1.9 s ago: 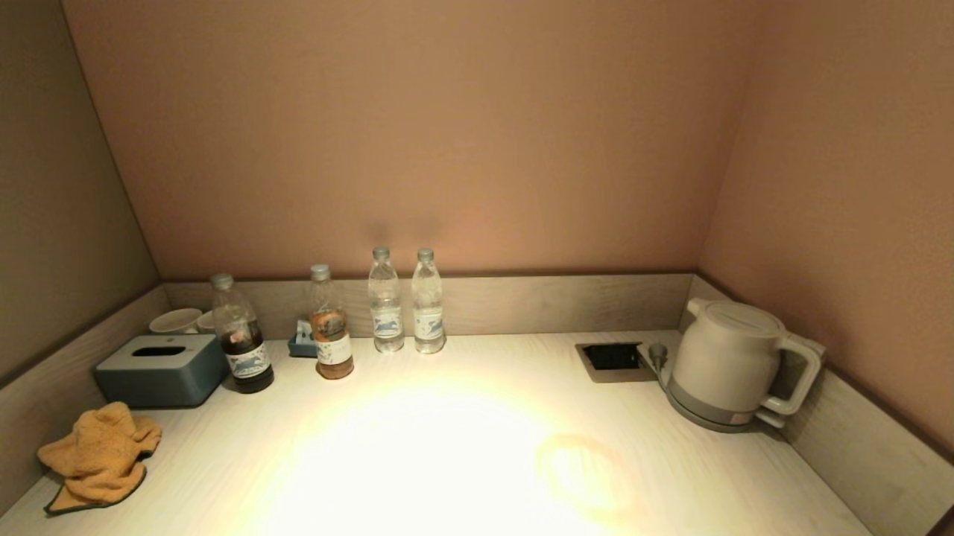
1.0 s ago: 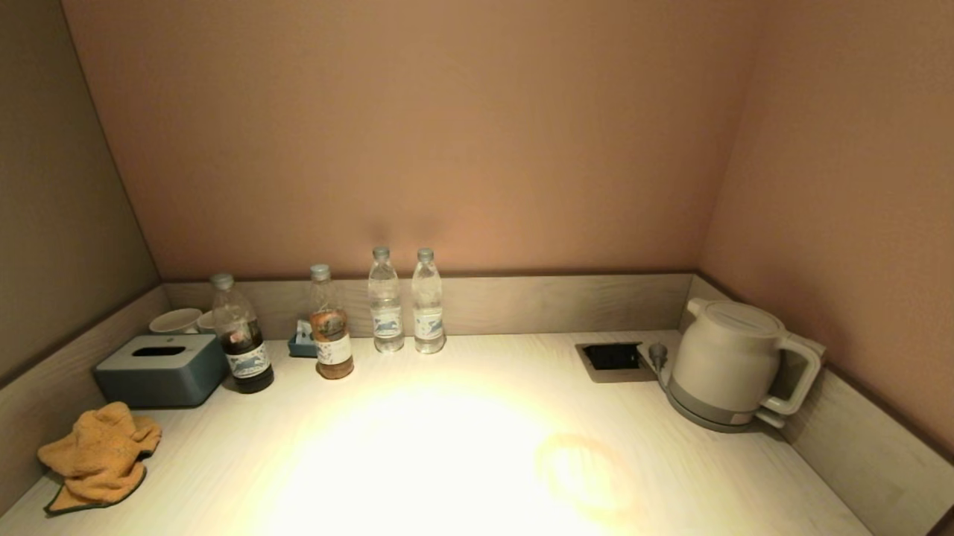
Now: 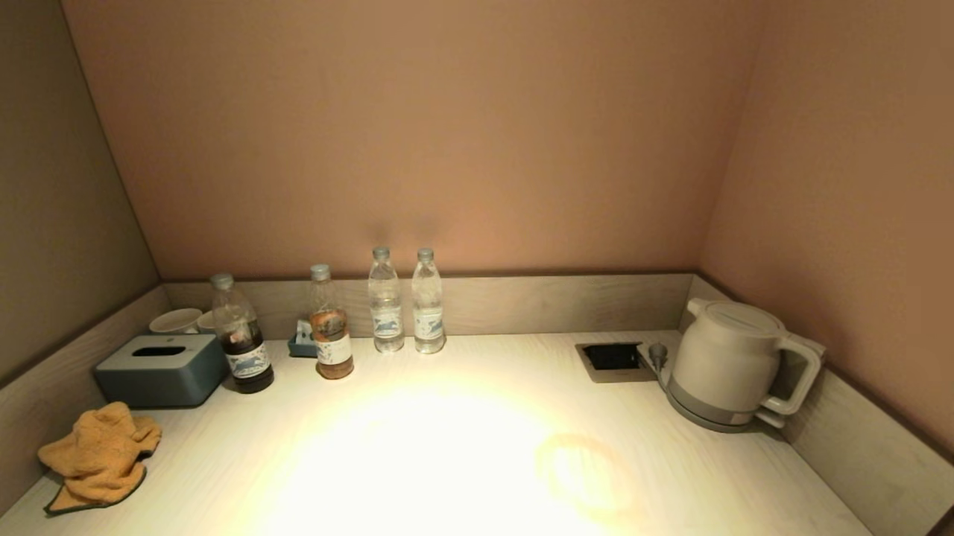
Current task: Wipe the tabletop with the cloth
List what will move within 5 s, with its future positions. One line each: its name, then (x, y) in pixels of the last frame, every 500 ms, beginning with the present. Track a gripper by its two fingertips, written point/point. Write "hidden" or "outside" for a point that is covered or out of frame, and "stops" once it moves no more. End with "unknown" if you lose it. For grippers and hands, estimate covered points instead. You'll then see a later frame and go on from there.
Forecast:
robot's left gripper: outside outside outside (45, 407)/(48, 406) (96, 419)/(99, 418) (85, 432)/(120, 421) (59, 439)/(129, 415) (60, 448)/(140, 420) (71, 454)/(152, 424) (99, 447)/(142, 431) (120, 433)/(125, 431)

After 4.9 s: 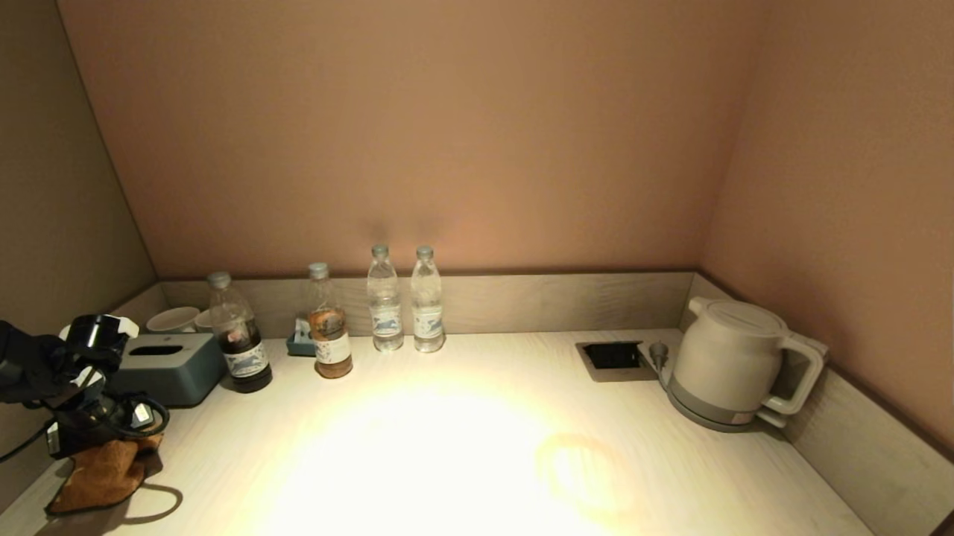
orange cloth: (104, 462) (116, 431) (138, 395) (172, 360) (187, 371) (190, 375) (194, 378) (195, 379) (212, 386) (225, 393) (238, 395)
robot's left gripper: (120, 435)/(125, 433) (118, 430)/(123, 428) (107, 344)/(113, 342) (144, 313)/(149, 311) (162, 325)/(167, 323) (171, 330)/(176, 329) (173, 331)/(178, 330) (175, 332)/(180, 331) (194, 337)/(199, 336) (209, 346)/(213, 346) (217, 348)/(222, 347)

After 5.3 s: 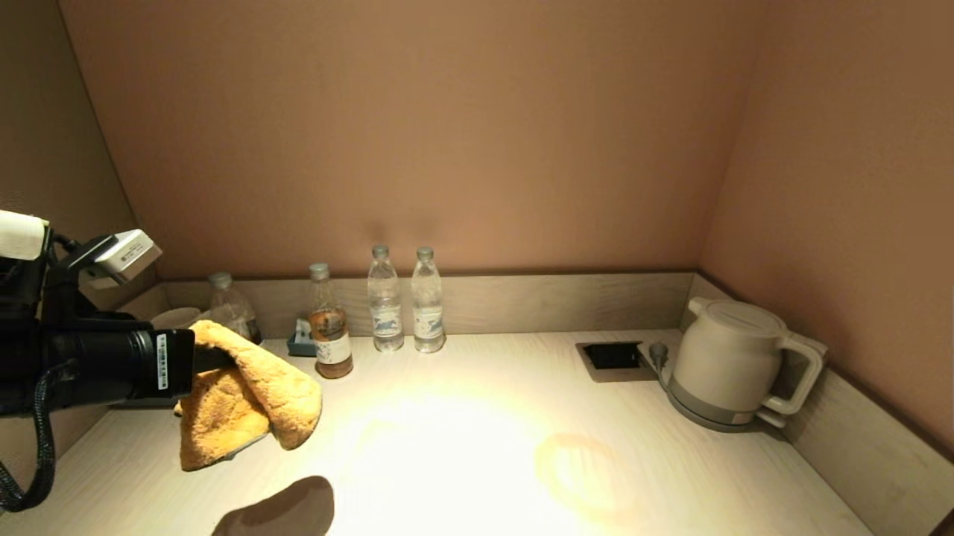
orange cloth: (246, 396) (311, 390) (347, 401) (360, 410) (366, 419) (369, 424) (371, 427) (371, 428) (367, 437) (361, 450) (355, 466)
robot's left gripper: (233, 348)/(238, 348) (296, 343)/(300, 343) (344, 366)/(348, 366) (355, 377)/(359, 377) (372, 392)/(376, 392) (373, 407)/(377, 407) (372, 424)/(375, 424) (374, 432)/(377, 433) (366, 447)/(370, 448) (358, 466)/(362, 467) (352, 483)/(355, 484)

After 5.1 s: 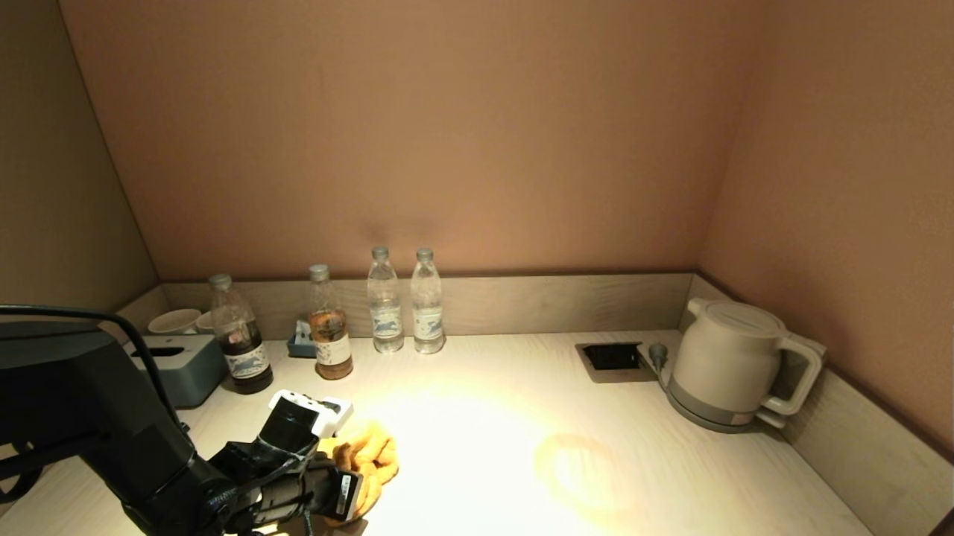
orange cloth: (353, 471) (349, 483) (349, 488) (374, 495) (389, 486) (404, 478) (415, 468) (423, 456) (425, 441) (423, 430) (415, 420)
robot's left gripper: (350, 488)/(353, 490) (345, 497)/(349, 499) (344, 498)/(348, 500) (374, 501)/(378, 503) (395, 489)/(398, 491) (412, 464)/(415, 465) (420, 455)/(423, 457) (427, 442)/(431, 444) (426, 425)/(429, 426) (426, 409)/(429, 410) (413, 401)/(416, 402)

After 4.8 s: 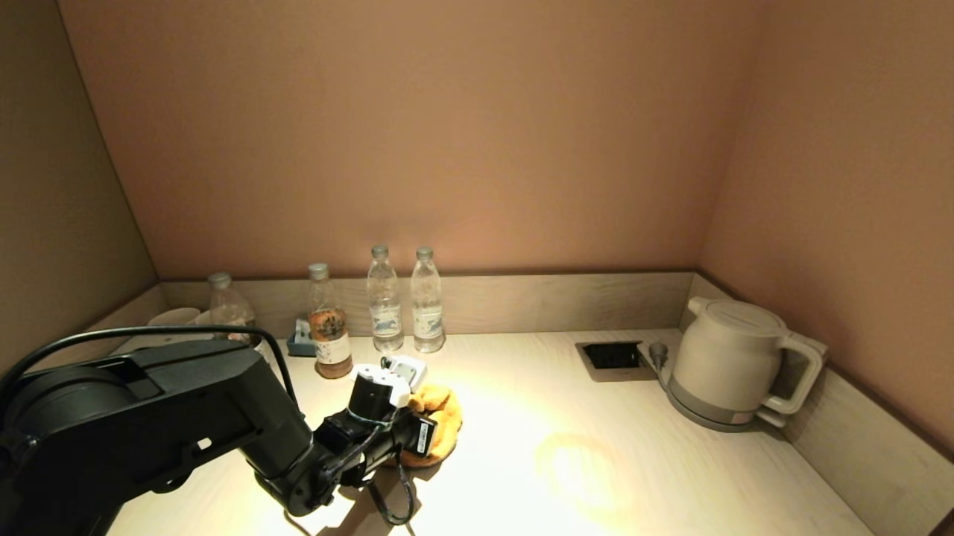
orange cloth: (422, 424) (404, 413) (379, 405) (379, 405) (390, 408) (409, 416) (419, 435) (408, 440) (376, 432) (340, 427) (318, 444)
robot's left gripper: (422, 405)/(425, 407) (396, 393)/(399, 394) (372, 387)/(375, 387) (370, 387)/(373, 388) (390, 395)/(393, 396) (415, 405)/(418, 406) (431, 420)/(435, 421) (403, 451)/(406, 453) (352, 445)/(356, 446) (317, 444)/(321, 445) (291, 472)/(295, 472)

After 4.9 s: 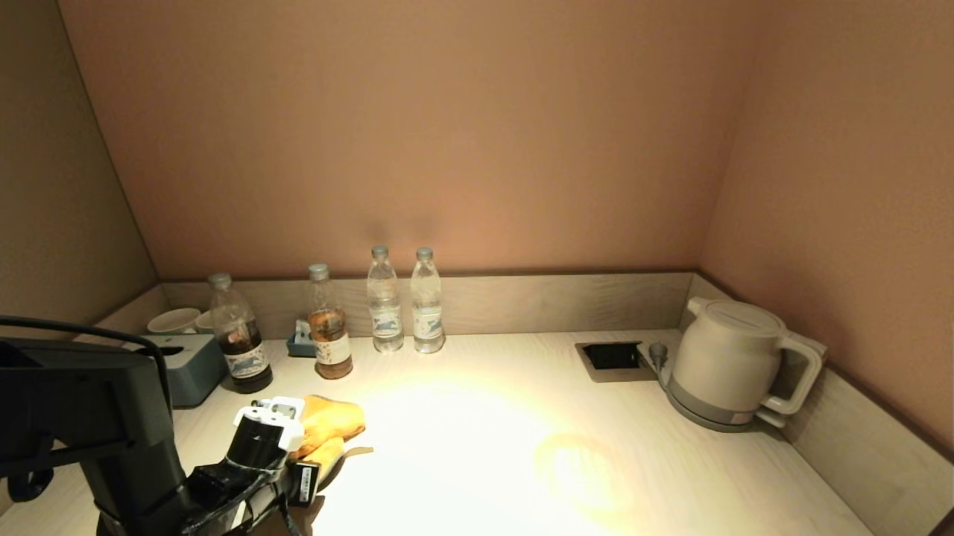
orange cloth: (315, 441) (338, 463) (361, 485) (410, 475) (459, 464) (497, 458) (510, 459) (517, 457) stops
robot's left gripper: (293, 464)/(297, 465) (318, 499)/(323, 500) (381, 488)/(385, 489) (437, 465)/(441, 467) (498, 432)/(501, 434) (530, 438)/(533, 440) (540, 438)/(544, 440) (549, 432)/(552, 434) (549, 434)/(552, 437) (544, 433)/(547, 436) (536, 431)/(547, 440)

